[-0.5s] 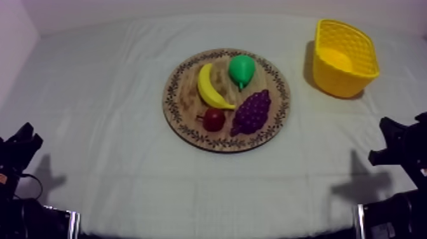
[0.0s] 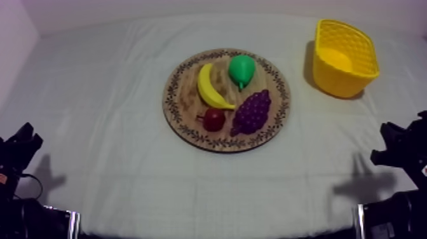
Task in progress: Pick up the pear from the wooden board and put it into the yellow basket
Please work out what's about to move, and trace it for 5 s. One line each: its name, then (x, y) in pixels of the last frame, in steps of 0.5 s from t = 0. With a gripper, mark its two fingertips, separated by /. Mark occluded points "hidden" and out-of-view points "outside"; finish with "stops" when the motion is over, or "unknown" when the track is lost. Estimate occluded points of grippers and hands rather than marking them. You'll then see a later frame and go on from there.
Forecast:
green toy pear: (242, 71) (242, 71) (242, 71) (242, 71) (242, 71) (242, 71) (242, 71) (242, 71) (242, 72) (242, 74) (255, 63)
robot's right gripper: (384, 128)/(389, 127) (389, 92)/(394, 91) (352, 22)/(358, 22) (287, 9)/(294, 9) (265, 45)/(271, 44) (248, 55)/(289, 45) (243, 56)/(283, 47) (228, 69)/(265, 59) (219, 74)/(255, 63) (227, 72)/(255, 64) (233, 66)/(260, 57)

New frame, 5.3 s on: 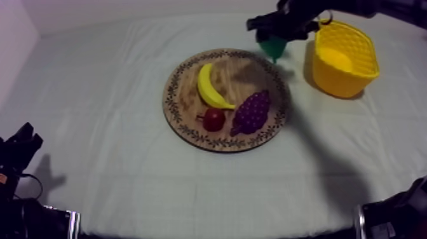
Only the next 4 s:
green toy pear: (273, 43) (332, 37) (340, 48) (343, 57) (344, 62) stops
robot's right gripper: (257, 44)/(286, 38) (316, 37)/(345, 37) (331, 51)/(358, 53) (321, 50)/(350, 52) (345, 49)/(349, 50) (379, 71)/(379, 71) (391, 117)/(391, 117) (389, 124)/(390, 124) (390, 122)/(390, 122)

